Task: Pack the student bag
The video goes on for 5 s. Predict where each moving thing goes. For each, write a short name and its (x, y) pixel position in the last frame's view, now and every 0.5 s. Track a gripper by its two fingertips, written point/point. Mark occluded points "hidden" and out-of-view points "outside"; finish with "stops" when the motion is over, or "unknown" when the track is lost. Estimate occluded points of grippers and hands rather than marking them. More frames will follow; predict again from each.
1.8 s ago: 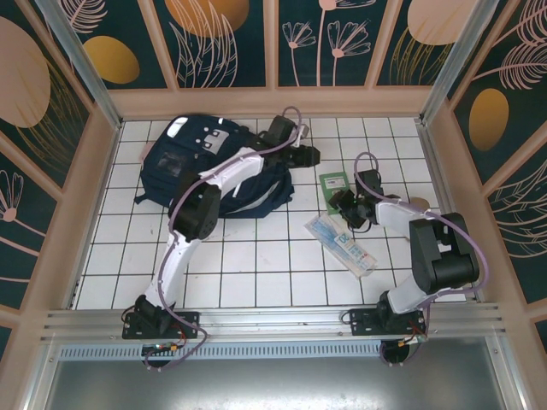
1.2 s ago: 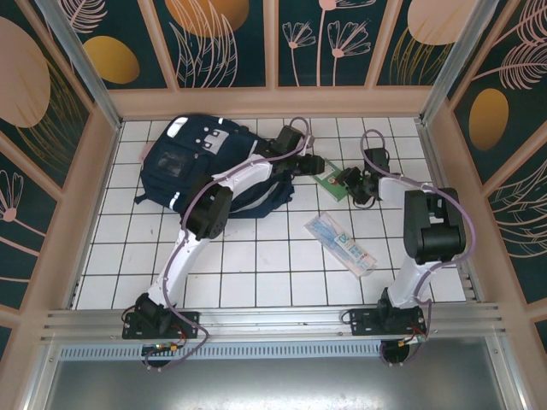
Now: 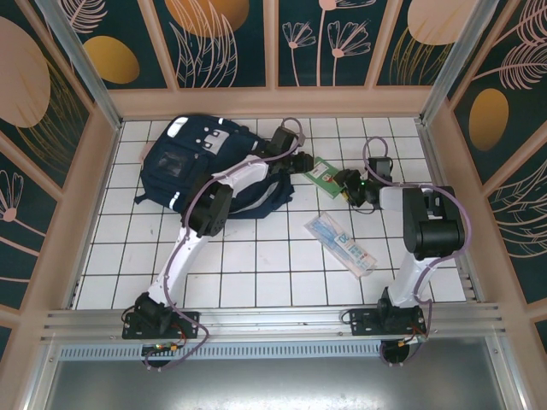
green notebook: (327, 178) (326, 173) (325, 169) (325, 163) (327, 165) (332, 170) (337, 167) (336, 171) (329, 172) (298, 168) (251, 152)
robot's left gripper: (306, 166)/(312, 166) (305, 166)/(310, 165) (304, 166)/(310, 166) (303, 167)/(309, 166) (306, 169)/(313, 168) (305, 171)/(313, 170) (271, 140)/(284, 140) (249, 172)/(263, 177) (255, 174)/(255, 174) (234, 128)/(234, 128) (219, 117)/(219, 117)
robot's right gripper: (334, 179)/(341, 190) (336, 170)/(341, 181) (335, 167)/(343, 176) (337, 154)/(341, 164) (327, 155)/(331, 163) (336, 170)/(339, 174) (342, 166)/(345, 170) (340, 173)/(342, 176) (331, 172)/(334, 176) (296, 166)/(298, 169) (245, 151)/(247, 154)

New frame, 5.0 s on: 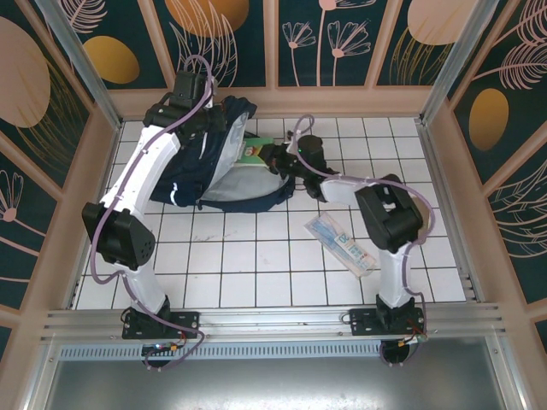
navy blue backpack: (218, 162) (217, 162) (217, 162) (217, 162) (217, 162) (217, 162) (218, 163) (222, 166) (227, 169) (232, 172) (235, 174)
green notebook: (251, 152) hidden hidden hidden (227, 166) hidden hidden hidden hidden hidden hidden
robot's left gripper: (219, 117)/(219, 117) (219, 117)/(219, 117) (219, 117)/(219, 117) (219, 117)/(219, 117) (220, 117)/(220, 117) (221, 116)/(221, 116) (223, 120)/(223, 120) (231, 131)/(231, 131) (264, 147)/(265, 147) (204, 113)/(218, 107) (148, 139)/(158, 131)
robot's right gripper: (256, 152)/(258, 155) (211, 147)/(216, 153) (223, 156)/(231, 162) (228, 161)/(239, 169) (226, 162)/(234, 169) (211, 156)/(218, 164) (222, 158)/(236, 167) (273, 175)/(288, 185) (303, 170)/(317, 181) (292, 171)/(308, 181) (271, 169)/(287, 177)

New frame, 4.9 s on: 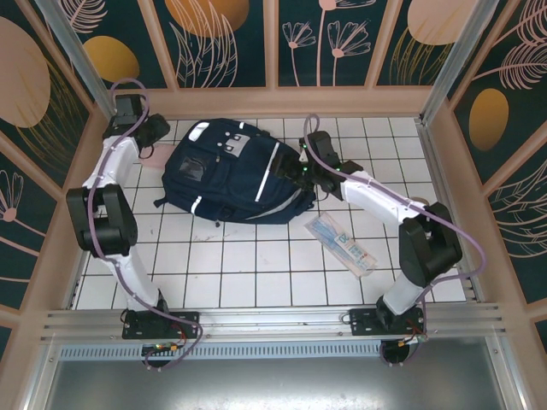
pink pencil case: (164, 157) (164, 157) (159, 173) (162, 191) (167, 208) (171, 223) (175, 226) (177, 234) stops
robot's left gripper: (151, 134)/(162, 126) (153, 144)/(161, 136) (144, 173)/(151, 167) (154, 210)/(159, 202) (176, 230)/(183, 220) (171, 224)/(178, 216) (178, 231)/(183, 224) (166, 249)/(174, 238) (166, 245)/(174, 233) (173, 243)/(178, 233) (162, 239)/(169, 227)
robot's right gripper: (273, 168)/(289, 176) (264, 172)/(280, 179) (257, 170)/(273, 177) (245, 177)/(261, 182) (234, 194)/(250, 197) (214, 215)/(230, 216) (204, 221)/(217, 221) (189, 228)/(201, 226) (183, 236)/(195, 234) (188, 231)/(199, 230) (193, 234)/(205, 233)

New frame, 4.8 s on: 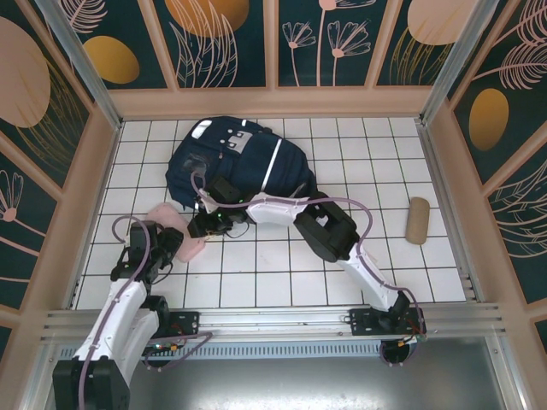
pink pencil case: (175, 231) (176, 232) (177, 232) (177, 232) (185, 233) (199, 233) (214, 234) (221, 237) (217, 240) (209, 245) (208, 243)
robot's left gripper: (171, 246)/(177, 236) (157, 229)/(166, 216) (149, 227)/(165, 209) (142, 230)/(164, 207) (142, 228)/(165, 205) (141, 220)/(161, 196) (141, 219)/(161, 196) (170, 244)/(185, 224) (187, 254)/(197, 238) (189, 253)/(197, 239) (194, 256)/(200, 246)
robot's right gripper: (191, 235)/(202, 234) (189, 225)/(201, 225) (190, 219)/(203, 219) (190, 226)/(203, 223) (188, 237)/(200, 231) (221, 233)/(233, 228) (231, 232)/(243, 229) (235, 235)/(248, 232) (225, 245)/(237, 243) (225, 242)/(238, 239) (210, 247)/(223, 246)

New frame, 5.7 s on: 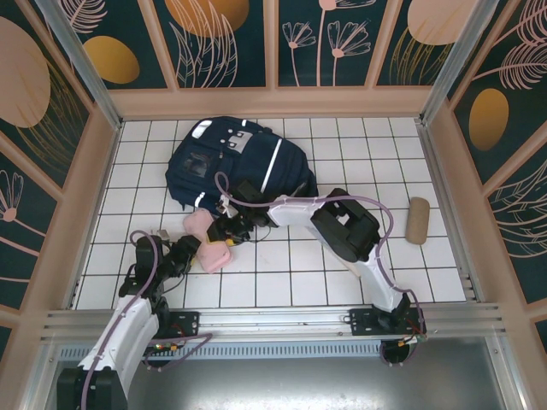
pink pencil case: (207, 241) (213, 225) (237, 209) (296, 193) (344, 181) (346, 185) (343, 188) (321, 183) (298, 177) (282, 174) (274, 174)
robot's left gripper: (197, 252)/(201, 242) (189, 250)/(195, 236) (182, 217)/(188, 208) (228, 184)/(240, 178) (279, 167)/(294, 167) (275, 170)/(286, 171) (280, 164)/(280, 164) (260, 133)/(261, 133) (248, 126)/(248, 126) (248, 128)/(248, 128) (249, 130)/(249, 130)
robot's right gripper: (208, 243)/(217, 244) (210, 239)/(216, 239) (249, 202)/(255, 203) (308, 188)/(314, 191) (342, 186)/(347, 191) (343, 190)/(348, 195) (340, 193)/(344, 198) (321, 188)/(325, 192) (279, 173)/(284, 177) (263, 171)/(267, 175) (278, 184)/(282, 189)

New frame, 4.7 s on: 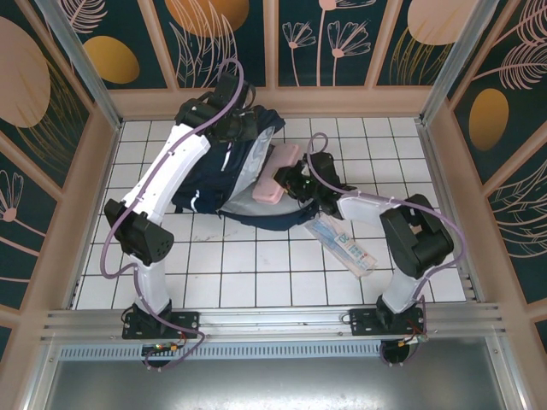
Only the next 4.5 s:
navy blue backpack: (244, 173) (245, 173) (245, 173) (245, 173) (245, 174) (245, 174) (240, 171) (232, 169) (228, 171) (225, 173)
pink pencil case: (276, 173) (273, 174) (269, 174) (265, 174) (264, 175) (264, 175) (256, 175) (248, 172) hidden hidden
robot's left gripper: (247, 129)/(247, 129) (250, 131)/(250, 130) (248, 131)/(248, 130) (248, 132)/(249, 131) (247, 135)/(247, 135) (248, 138)/(248, 138) (240, 136)/(241, 136) (235, 133)/(235, 133) (219, 154)/(247, 145) (240, 193)/(267, 184)
robot's right gripper: (274, 176)/(279, 181) (273, 185)/(278, 191) (255, 171)/(262, 180) (260, 175)/(274, 185) (279, 190)/(294, 198) (278, 173)/(290, 182) (260, 169)/(265, 173) (262, 169)/(276, 176) (310, 196)/(335, 207) (334, 230)/(359, 244)

